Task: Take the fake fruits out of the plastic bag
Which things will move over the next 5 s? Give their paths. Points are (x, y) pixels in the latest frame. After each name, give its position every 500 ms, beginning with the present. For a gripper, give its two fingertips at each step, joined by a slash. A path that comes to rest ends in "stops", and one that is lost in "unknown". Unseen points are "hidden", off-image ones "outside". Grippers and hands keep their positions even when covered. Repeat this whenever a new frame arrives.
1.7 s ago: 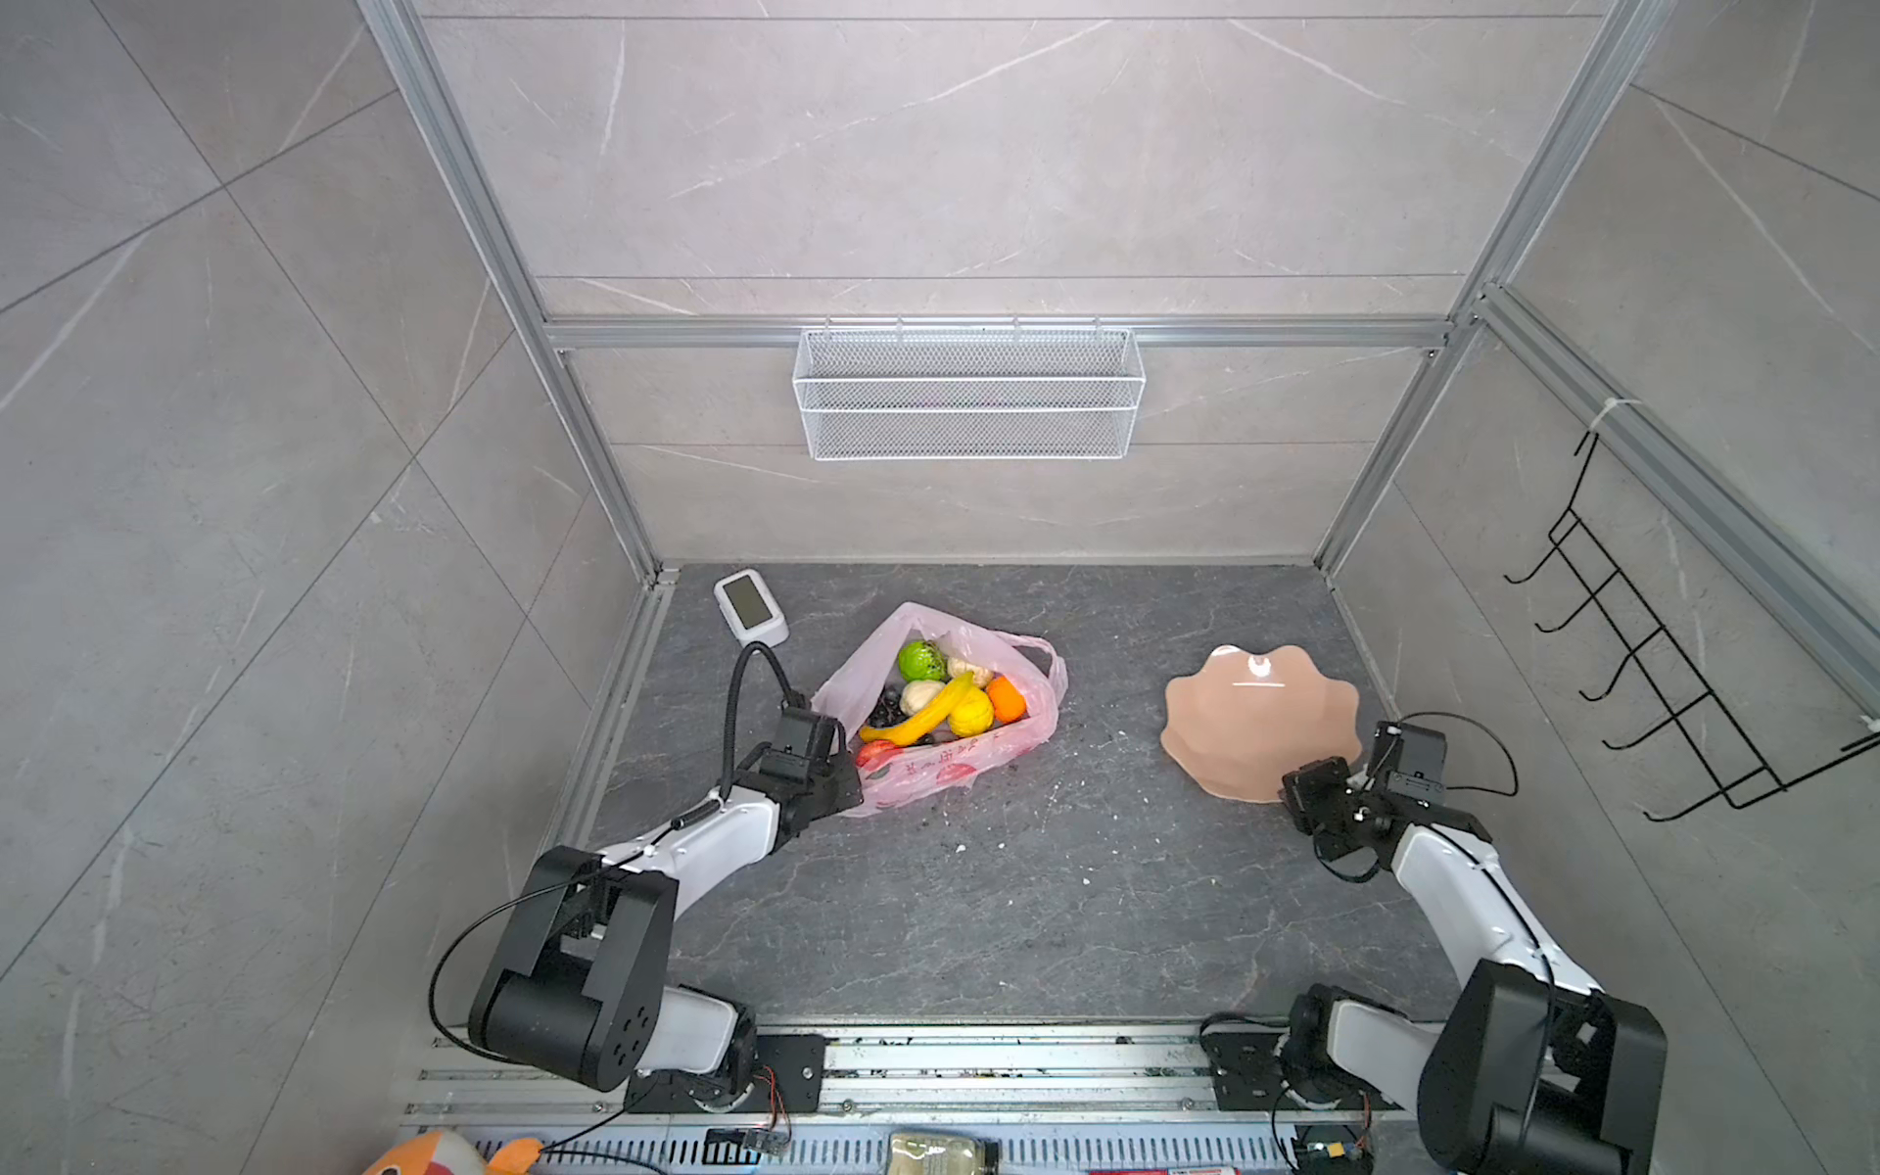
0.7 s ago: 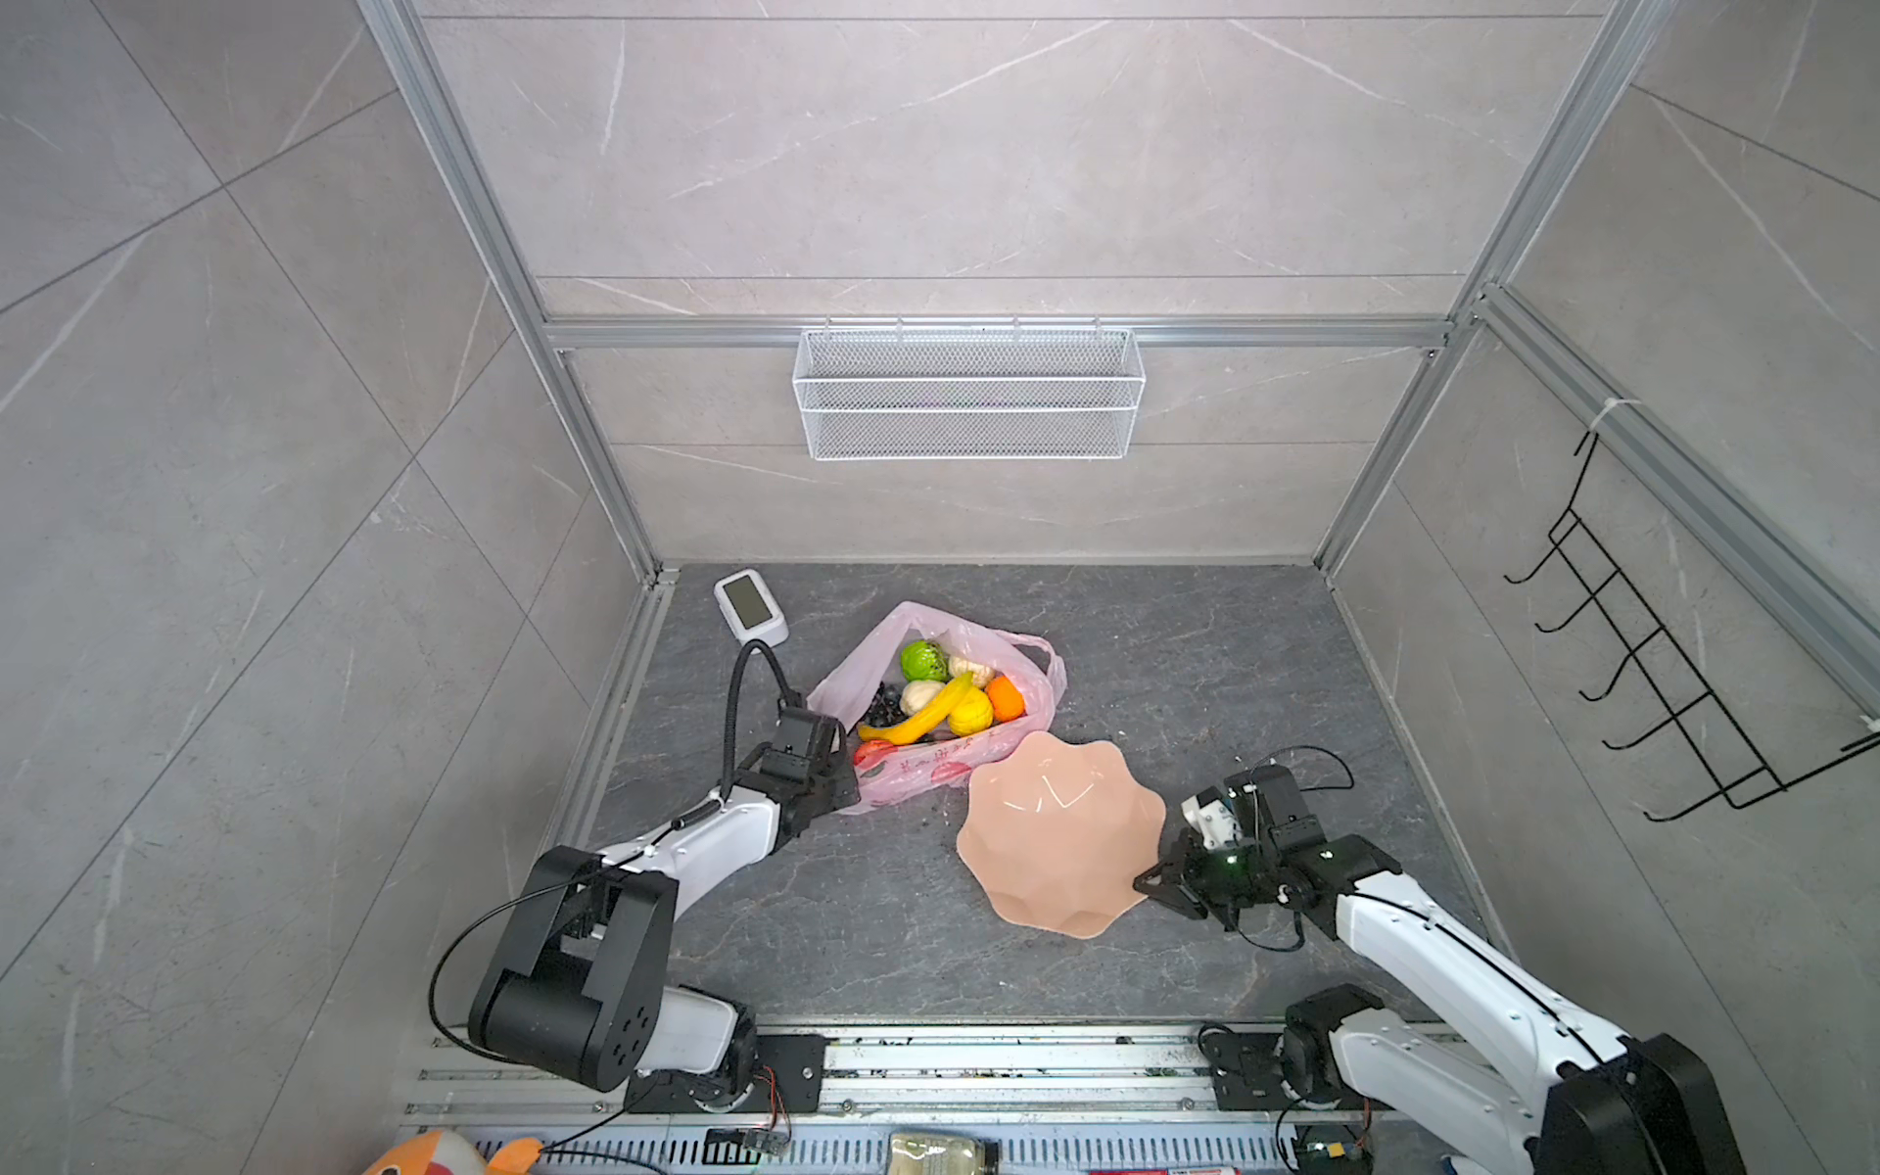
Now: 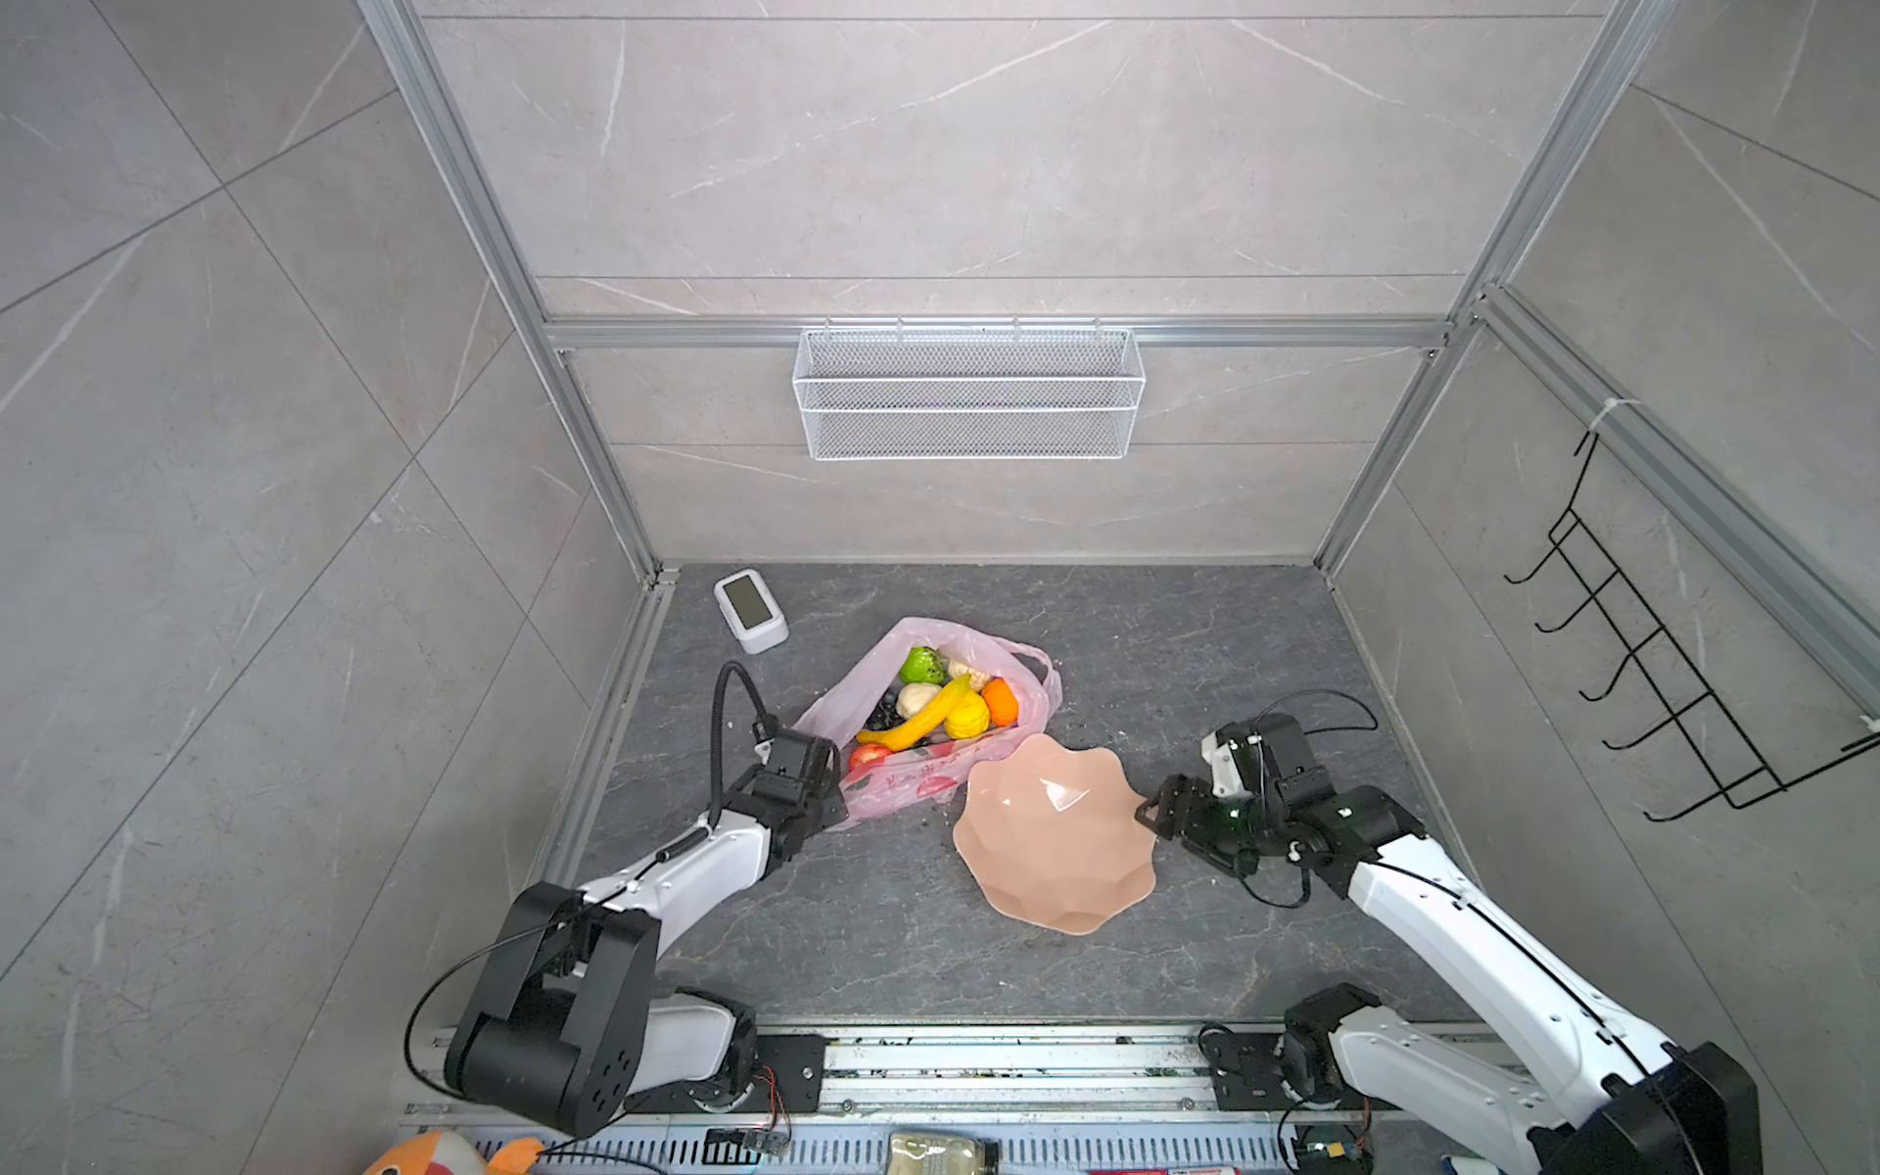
beige pear: (916, 702) (902, 719) (897, 723) (900, 726) (911, 732) (921, 734) (930, 730) (949, 720) (968, 710) (988, 723) (1007, 743)
yellow banana: (916, 723) (907, 740) (901, 749) (899, 756) (904, 761) (914, 765) (917, 764) (910, 759) (903, 753) stops
right gripper: (1143, 808)/(1146, 825) (1003, 742)/(1001, 772) (932, 699)/(931, 729) (900, 699)/(911, 723) (898, 717)/(925, 734) (903, 726)/(938, 737) (913, 725)/(947, 734) (933, 724)/(965, 726) (954, 723)/(983, 718) (973, 741)/(1003, 732) (992, 763)/(1024, 751)

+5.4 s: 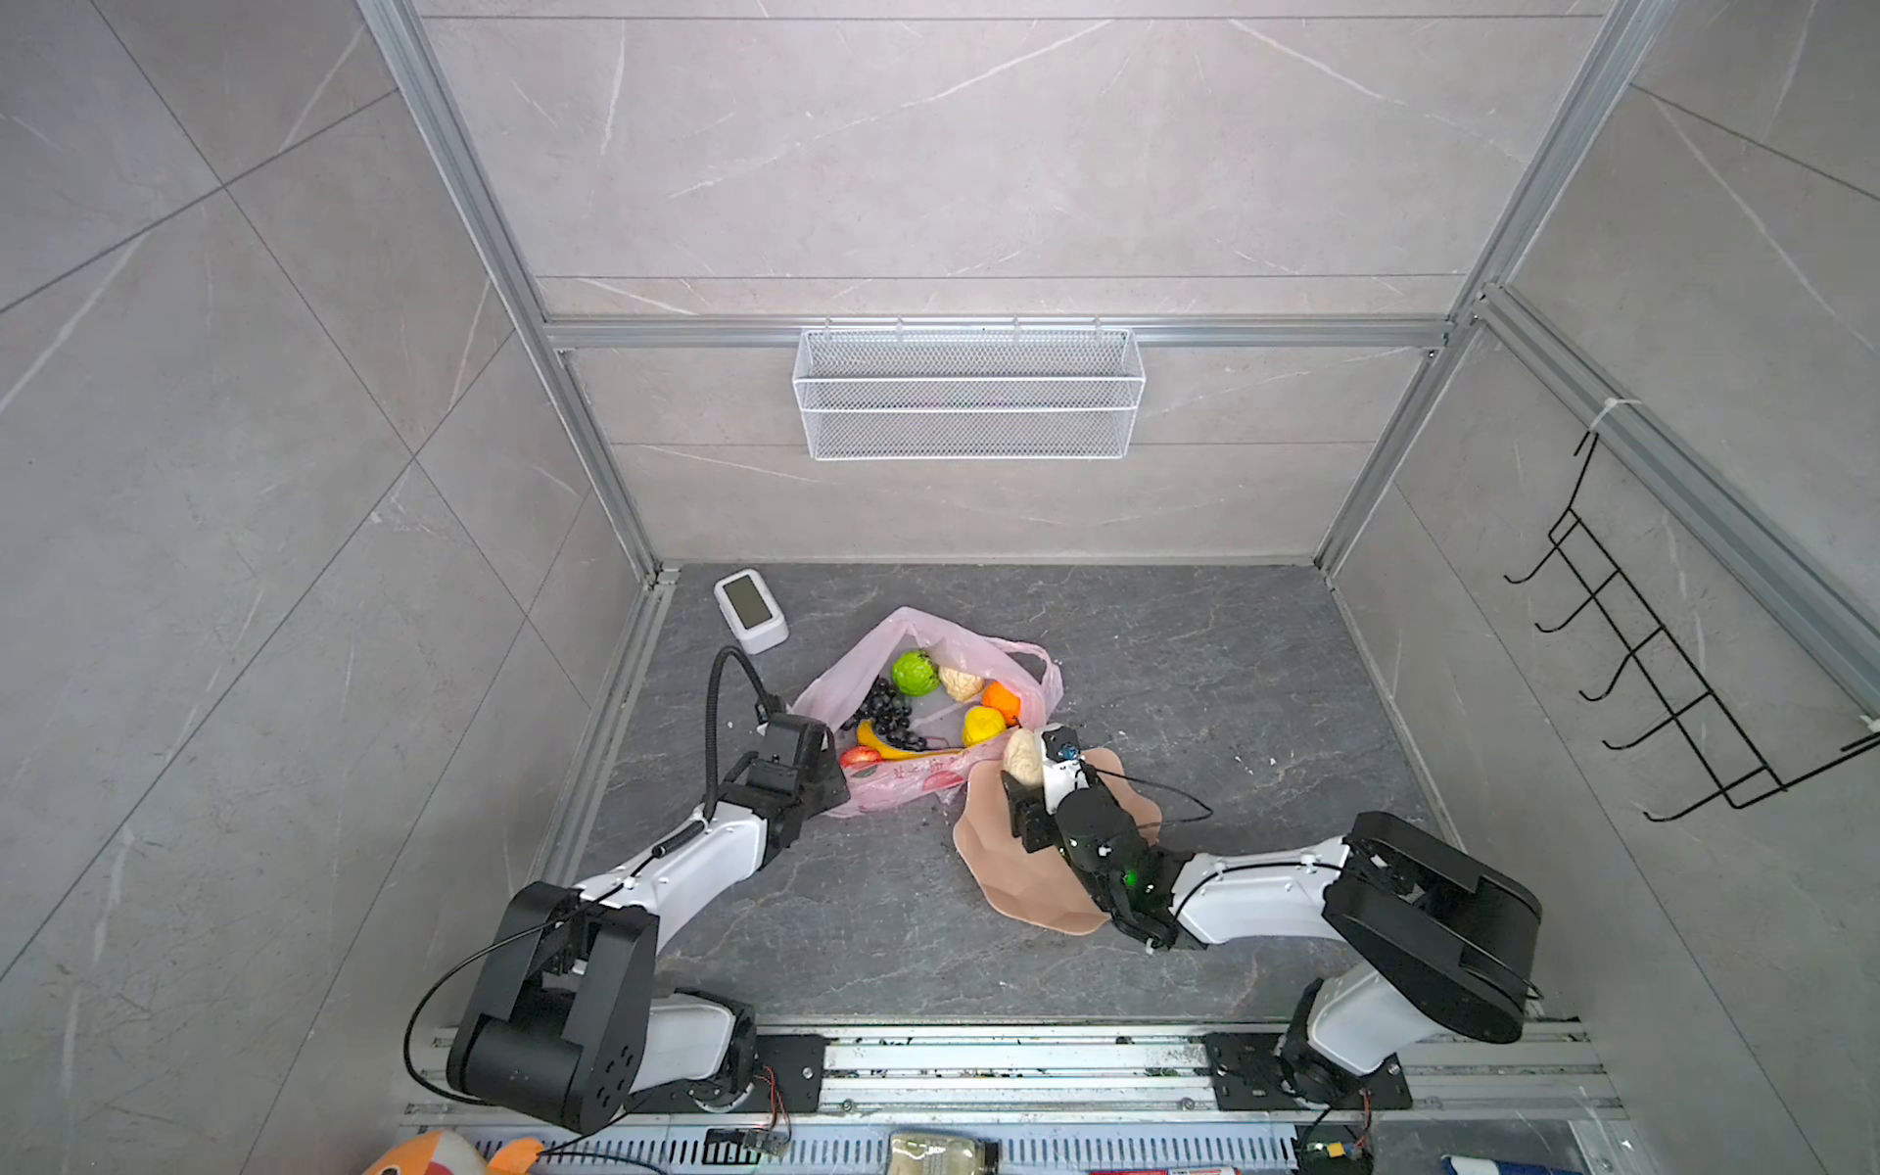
beige pear: (1022, 758) (1034, 790) hidden hidden (1045, 812) stops
right gripper: (1007, 781)/(1040, 767) (1007, 802)/(1046, 787) (1014, 796)/(1049, 787) (979, 746)/(1008, 745) (948, 707)/(975, 714) (934, 691)/(963, 703) (934, 686)/(967, 697) stops

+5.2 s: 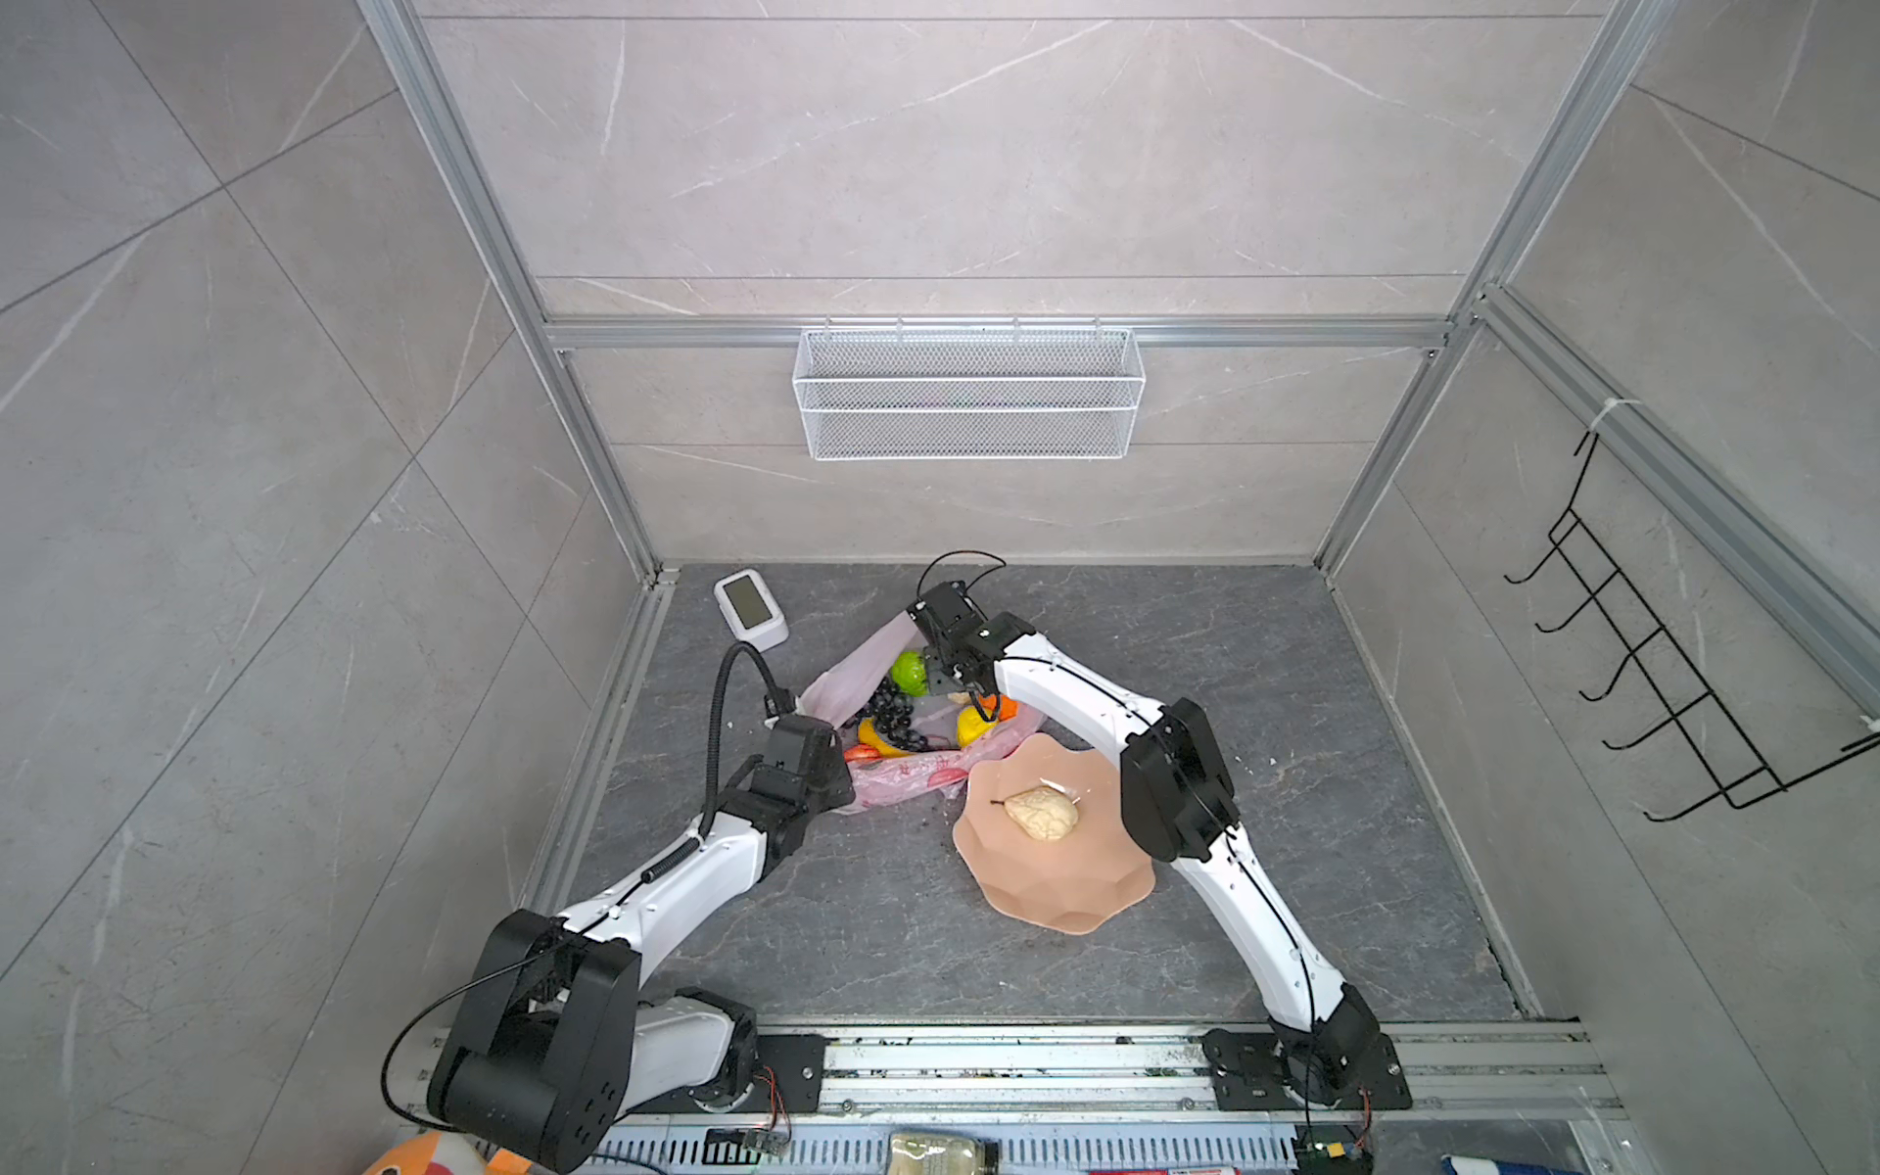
beige pear: hidden hidden hidden hidden (1077, 778) (1090, 796) (1084, 812) stops
right gripper: (937, 679)/(969, 687) (934, 679)/(963, 690) (940, 684)/(967, 699) (1007, 727)/(1037, 739) (1056, 765)/(1095, 766) (1069, 787)/(1110, 781) (1060, 802)/(1105, 793) (1053, 809)/(1100, 798) (1049, 811)/(1101, 799) (1000, 757)/(1037, 748) (902, 705)/(928, 717)

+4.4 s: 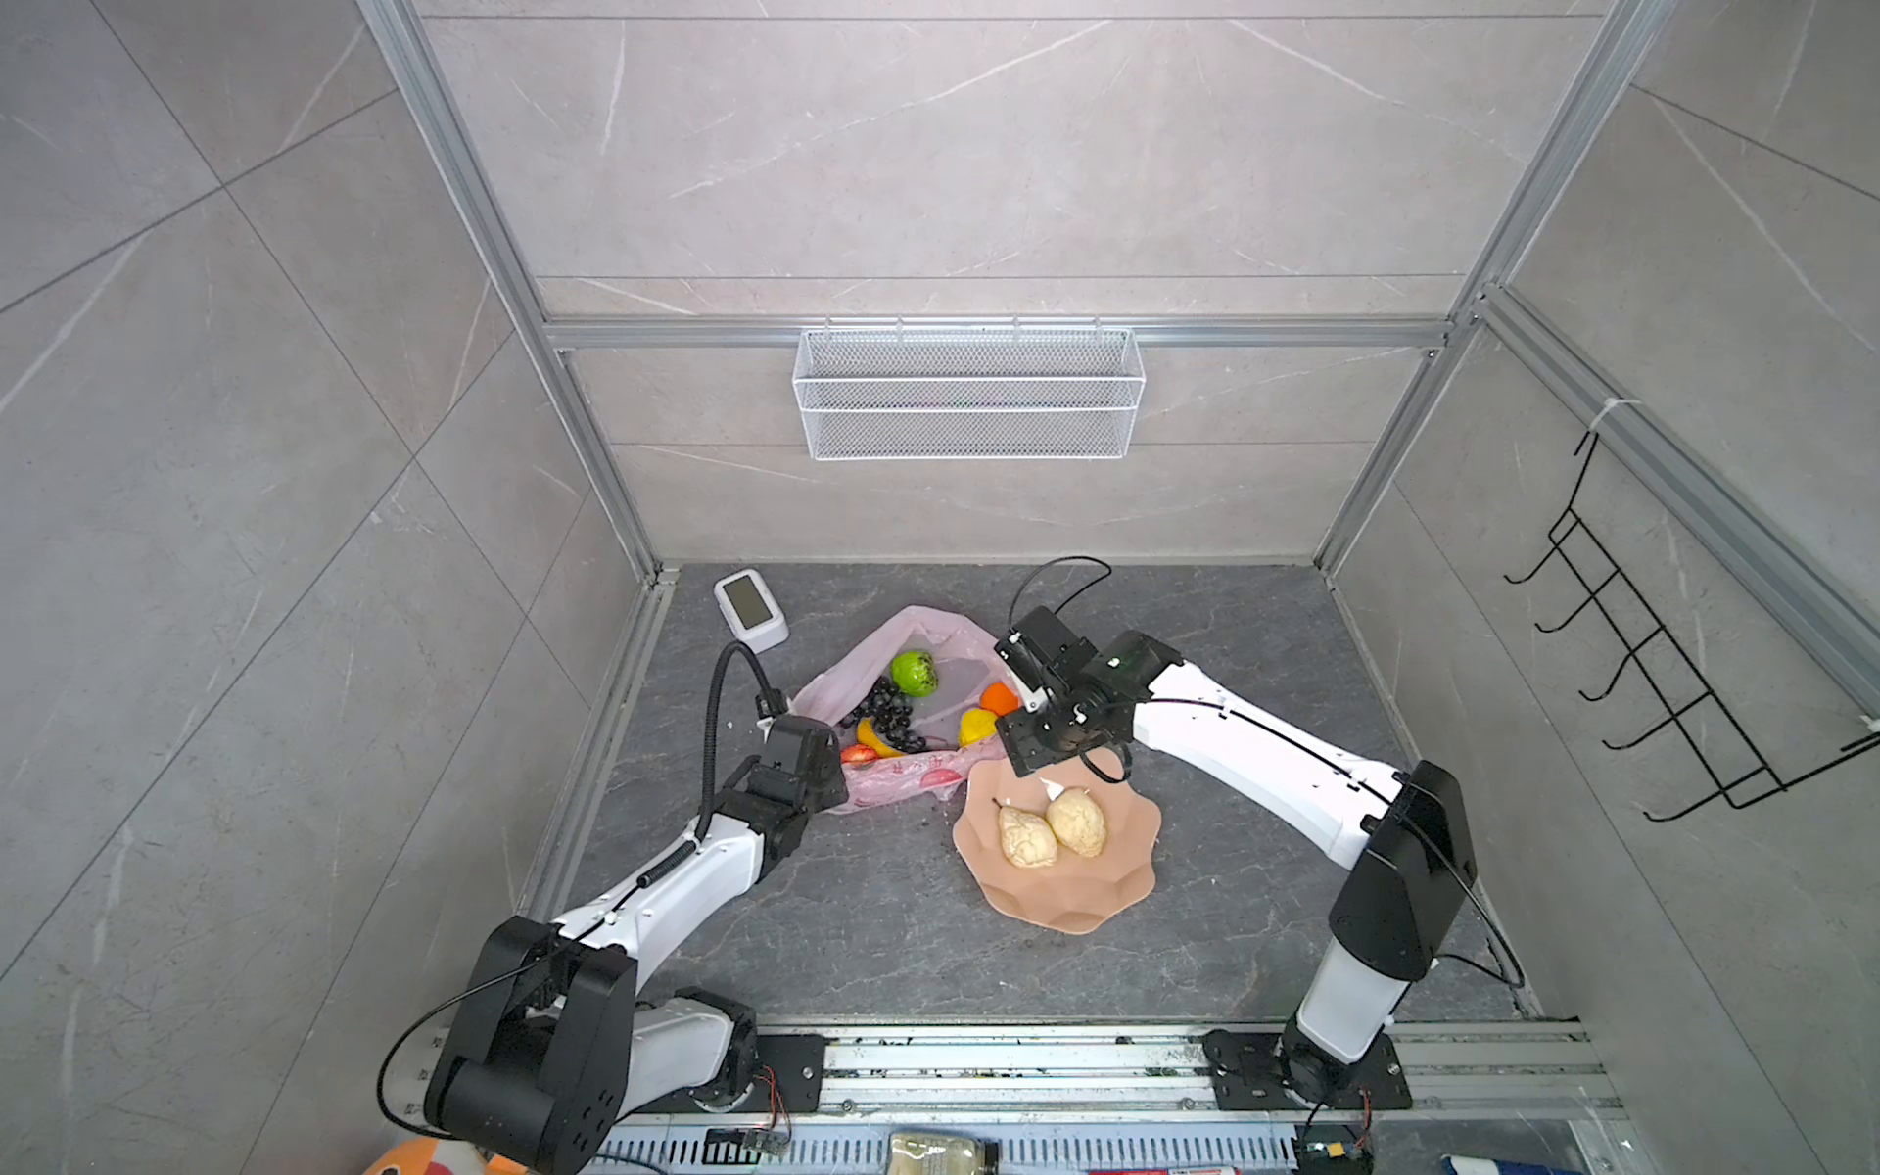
round green fruit: (913, 673) (908, 675) hidden hidden hidden hidden hidden hidden hidden (934, 681) (989, 706)
right gripper: (1014, 764)/(1052, 752) (915, 712)/(943, 721) (896, 694)/(925, 706) (889, 682)/(921, 694) (895, 698)/(924, 707) (903, 687)/(935, 699) (890, 683)/(922, 694) (888, 676)/(923, 684) (893, 676)/(925, 684) (912, 678)/(950, 690) (977, 698)/(998, 729)

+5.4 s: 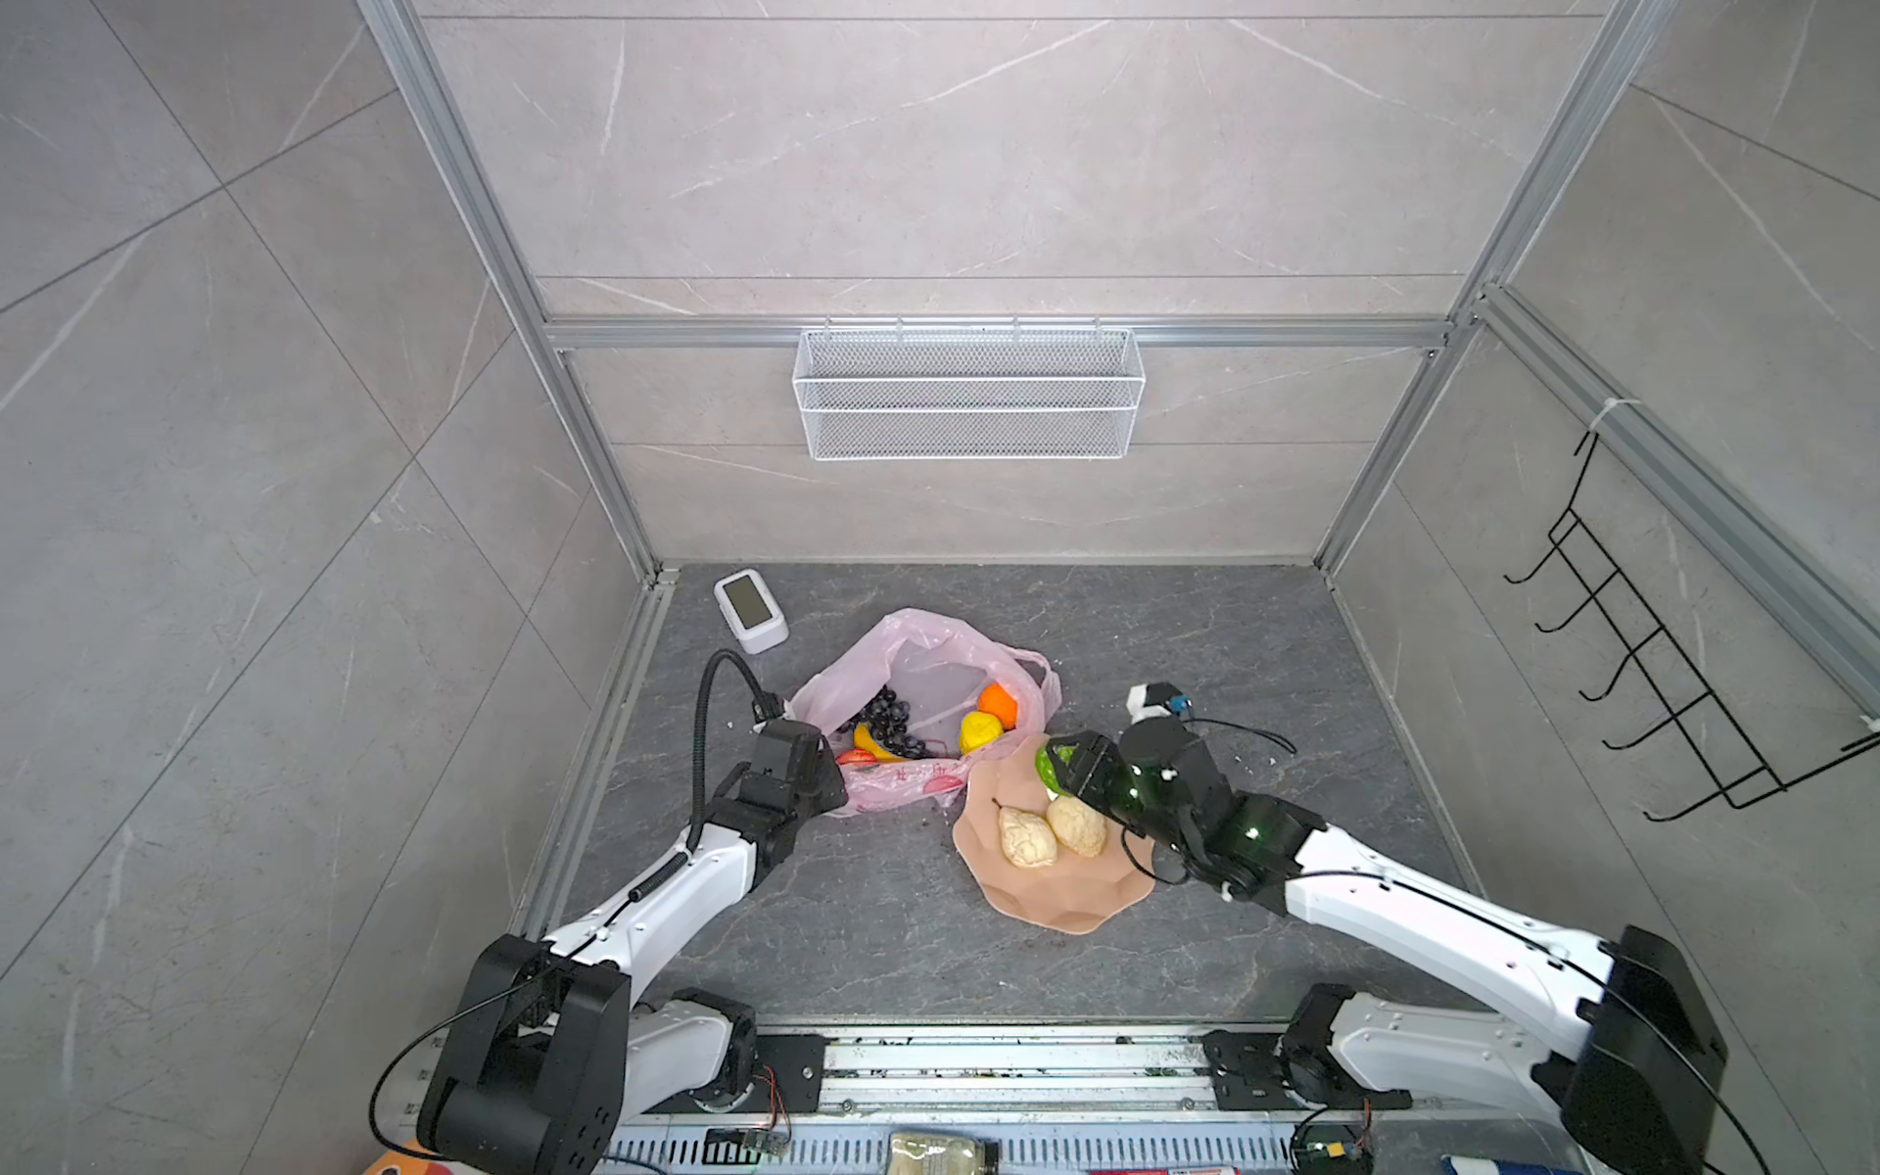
round green fruit: (1057, 767) (1087, 843) (1071, 849) (1055, 856) (1043, 861) stops
right gripper: (1054, 746)/(1069, 787) (1084, 820)/(1104, 864) (1069, 826)/(1090, 869) (1055, 832)/(1075, 874) (1040, 837)/(1063, 878) (1046, 835)/(1067, 878) (1054, 834)/(1072, 877) (1063, 834)/(1077, 874) (1072, 834)/(1082, 871) (1033, 777)/(1049, 806) (965, 725)/(995, 740)

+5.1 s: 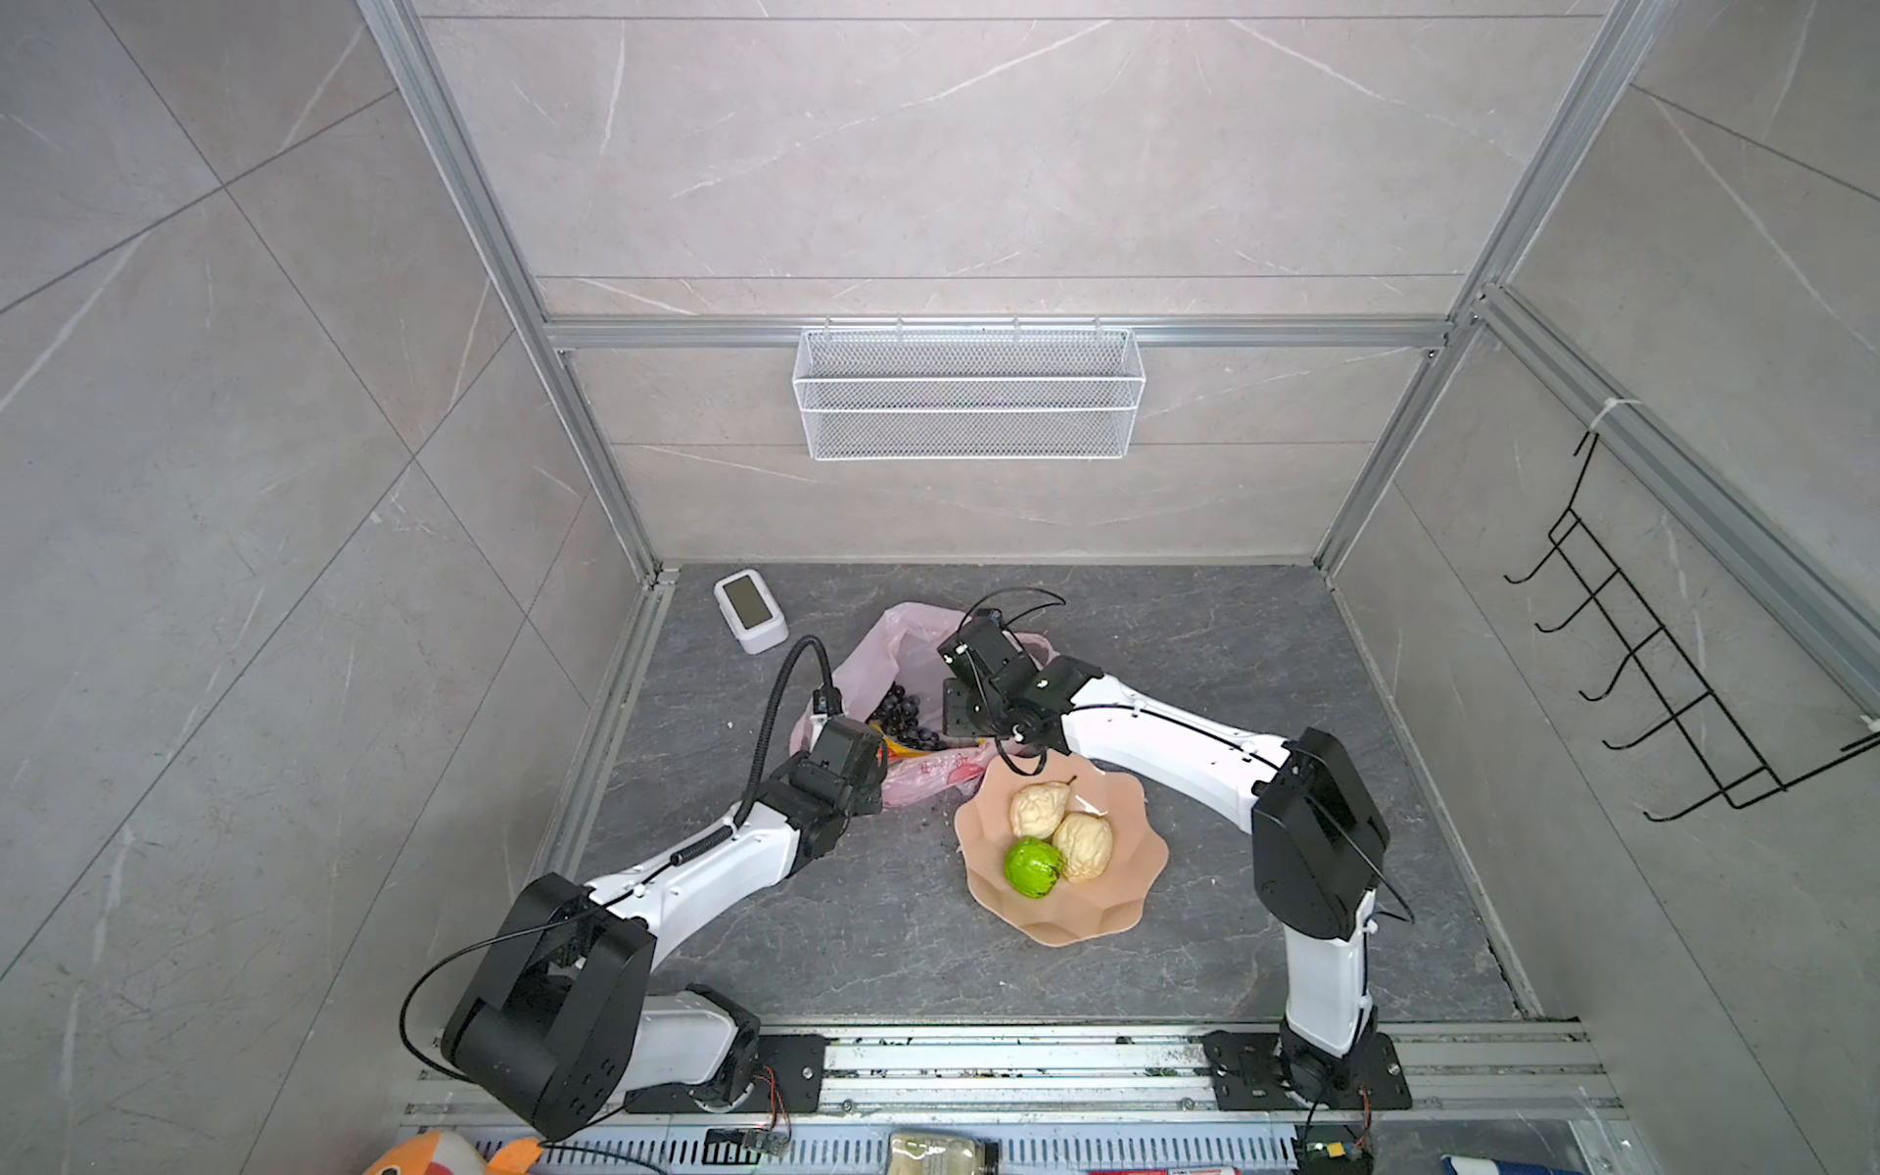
yellow lemon: hidden hidden (990, 723) (990, 723) (993, 718) (1000, 707) (1020, 710) (1065, 748) (1080, 786) stops
right gripper: (952, 717)/(984, 728) (960, 717)/(1002, 728) (968, 719)/(1007, 728) (968, 718)/(1006, 727) (971, 711)/(1008, 720) (982, 696)/(1018, 708) (1010, 689)/(1038, 717) (1059, 725)/(1088, 760) (1076, 763)/(1106, 798) (1077, 770)/(1112, 808) (1085, 770)/(1123, 810)

